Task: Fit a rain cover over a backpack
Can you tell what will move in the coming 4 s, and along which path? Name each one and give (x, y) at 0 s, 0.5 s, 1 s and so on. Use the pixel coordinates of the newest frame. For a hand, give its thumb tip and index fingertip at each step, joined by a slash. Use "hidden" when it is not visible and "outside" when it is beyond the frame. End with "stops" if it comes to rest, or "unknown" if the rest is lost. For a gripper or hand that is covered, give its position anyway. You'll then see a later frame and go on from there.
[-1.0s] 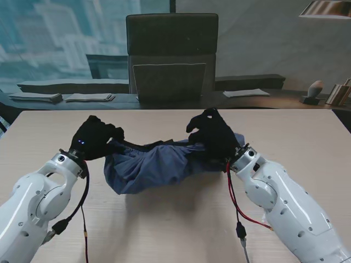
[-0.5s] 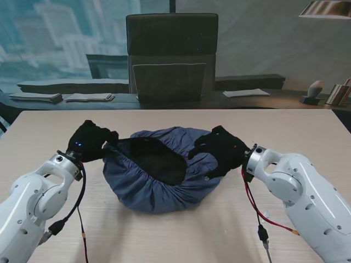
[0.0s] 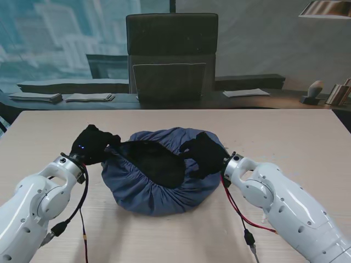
black backpack in blue rain cover: (163, 170) (164, 170) (163, 169) (165, 163) (165, 165) (166, 169) (167, 173) stops
left hand: (114, 156)/(119, 145) (115, 157)/(120, 147) (115, 157)/(121, 147) (115, 157)/(121, 147) (114, 155)/(120, 144) (130, 158)/(134, 141) (146, 162)/(148, 138) (150, 162)/(151, 138) (150, 162)/(150, 139)
right hand: (192, 175)/(180, 154) (195, 178)/(188, 159) (198, 164)/(194, 152) (208, 139)/(203, 128) (209, 141)/(206, 131) (205, 144)/(202, 129) (200, 147)/(199, 126) (197, 149)/(196, 129) (194, 152)/(194, 133)

